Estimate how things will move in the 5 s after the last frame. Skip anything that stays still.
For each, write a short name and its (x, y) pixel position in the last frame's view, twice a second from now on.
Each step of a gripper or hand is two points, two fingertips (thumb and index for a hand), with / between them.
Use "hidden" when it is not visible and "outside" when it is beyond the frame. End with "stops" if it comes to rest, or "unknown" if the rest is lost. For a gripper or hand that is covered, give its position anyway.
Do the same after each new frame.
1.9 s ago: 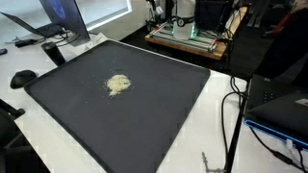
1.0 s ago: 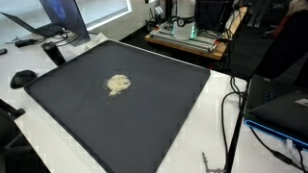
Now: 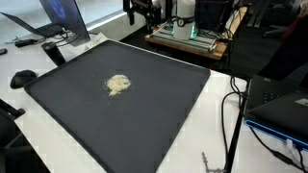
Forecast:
white VR controller: hidden hidden hidden hidden (287, 1) (275, 3) (257, 6) (251, 24) (265, 41) (291, 15) hidden
human hand: outside outside (304, 15)/(301, 22) (295, 11)/(290, 17) (287, 6)/(280, 12) (275, 3)/(269, 8) (257, 6)/(248, 13) (251, 24)/(240, 30) (264, 42)/(251, 49) (288, 19)/(276, 28) outside
gripper: (132, 24)/(149, 33) (127, 41)/(143, 52) (126, 56)/(139, 68) (125, 66)/(137, 77) (123, 66)/(132, 76) (125, 59)/(132, 66) (123, 50)/(130, 54) (108, 39)/(115, 41) (97, 38)/(106, 39) (89, 39)/(102, 42) (88, 40)/(101, 44)

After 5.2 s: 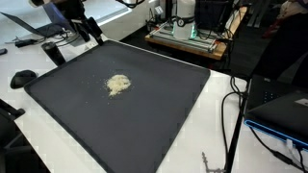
gripper: (88, 41)/(100, 45) (89, 52)/(104, 60) (100, 66)/(116, 77) (108, 74)/(123, 87) (116, 77)/(128, 93) (116, 79)/(127, 94) (110, 73)/(121, 84) (108, 70)/(119, 76) (111, 73)/(123, 77) (114, 74)/(124, 78) (116, 76)/(123, 78)

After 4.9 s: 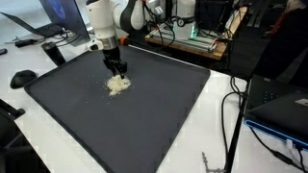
gripper: (116, 76)/(123, 78) (118, 76)/(120, 77) (118, 76)/(118, 76) (118, 75)/(118, 75) (118, 74)/(118, 75) (116, 72)/(123, 75) (113, 61)/(124, 68) (115, 53)/(126, 65) (118, 56)/(127, 72) (125, 66)/(131, 83) (126, 71)/(130, 87)

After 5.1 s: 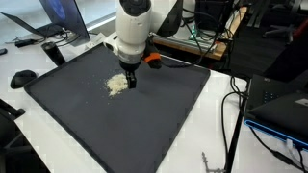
white VR controller: hidden hidden hidden hidden hidden (251, 8) (259, 14) (293, 16) hidden hidden hidden
human hand: outside outside outside outside outside (250, 8)/(242, 19) (257, 14)/(246, 29) (292, 18)/(283, 32) outside outside outside
gripper: (126, 71)/(129, 87) (124, 62)/(128, 75) (117, 55)/(125, 64) (115, 55)/(126, 61) (98, 43)/(109, 46) (85, 49)/(97, 49) (80, 61)/(93, 60) (77, 68)/(93, 66) (79, 78)/(100, 72) (92, 81)/(113, 73) (103, 79)/(124, 77)

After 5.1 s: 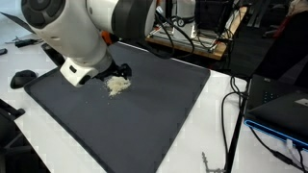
gripper: (104, 78)/(125, 78) (113, 73)/(130, 79) (115, 68)/(129, 78) (113, 64)/(126, 73) (116, 63)/(128, 71) (114, 66)/(126, 74) (111, 75)/(123, 82) (111, 79)/(123, 86) (110, 81)/(122, 86) (111, 84)/(119, 87) (115, 86)/(115, 86)

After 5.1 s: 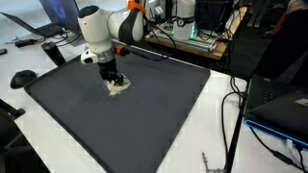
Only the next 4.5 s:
gripper: (115, 86)/(115, 86) (115, 86)/(115, 86) (115, 86)/(115, 86) (115, 86)/(115, 86) (115, 85)/(115, 86) (109, 81)/(117, 84) (107, 75)/(120, 80) (109, 67)/(123, 74) (112, 61)/(127, 71) (115, 54)/(129, 68)

